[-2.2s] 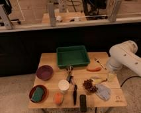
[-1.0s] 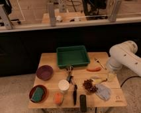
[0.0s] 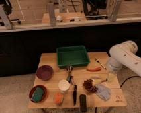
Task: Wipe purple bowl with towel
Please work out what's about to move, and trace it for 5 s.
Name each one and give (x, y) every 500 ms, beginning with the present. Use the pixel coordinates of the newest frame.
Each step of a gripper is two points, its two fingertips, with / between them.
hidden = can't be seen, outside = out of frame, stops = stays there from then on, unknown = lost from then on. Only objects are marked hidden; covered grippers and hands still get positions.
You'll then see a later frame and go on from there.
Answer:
light blue towel: (103, 92) (103, 92) (103, 92) (103, 92) (103, 92) (103, 92) (103, 92) (103, 92) (102, 91) (102, 90) (101, 84)
robot's right gripper: (108, 82)/(104, 66) (108, 82)/(104, 66) (108, 82)/(104, 66) (108, 87)/(104, 71) (108, 95)/(103, 79) (107, 95)/(103, 79) (106, 97)/(103, 83) (103, 99)/(102, 86) (103, 94)/(102, 90) (103, 92)/(103, 91) (109, 88)/(109, 87)

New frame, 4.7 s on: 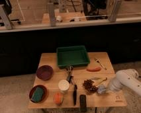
light blue towel: (102, 89) (100, 80) (91, 73) (77, 71) (77, 71) (74, 70) (58, 65) (42, 66) (36, 68) (36, 68) (42, 71)
robot's right gripper: (105, 92)/(105, 91) (109, 85)/(109, 84) (96, 75)/(95, 74) (82, 72)/(81, 71) (82, 72)/(81, 71) (79, 71)/(79, 70) (65, 66)/(65, 65) (48, 65)/(48, 65) (41, 67)/(40, 67) (42, 68)/(41, 67) (46, 70)/(45, 69)

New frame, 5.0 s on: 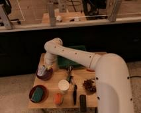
light blue towel: (42, 71) (41, 71) (41, 71) (41, 72) (40, 73) (41, 75) (46, 75) (44, 72) (41, 72) (44, 75) (47, 74)
robot's right gripper: (46, 70)/(45, 69) (45, 69)/(44, 68) (44, 71)/(43, 70) (45, 72)/(45, 72) (42, 72)/(41, 71) (42, 75)/(42, 75) (48, 75)/(48, 74) (47, 71)/(47, 70) (42, 71)/(41, 70) (45, 75)/(45, 75) (51, 74)/(50, 74)

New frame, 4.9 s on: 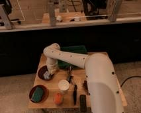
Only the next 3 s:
light blue towel: (47, 75) (48, 72) (44, 73) (42, 74) (45, 75) (45, 73) (46, 71)
robot's right gripper: (50, 75)/(49, 75) (50, 71)/(50, 70) (45, 70)/(44, 70) (43, 74)/(43, 73) (48, 76)/(47, 75) (52, 73)/(52, 73) (48, 70)/(48, 70)

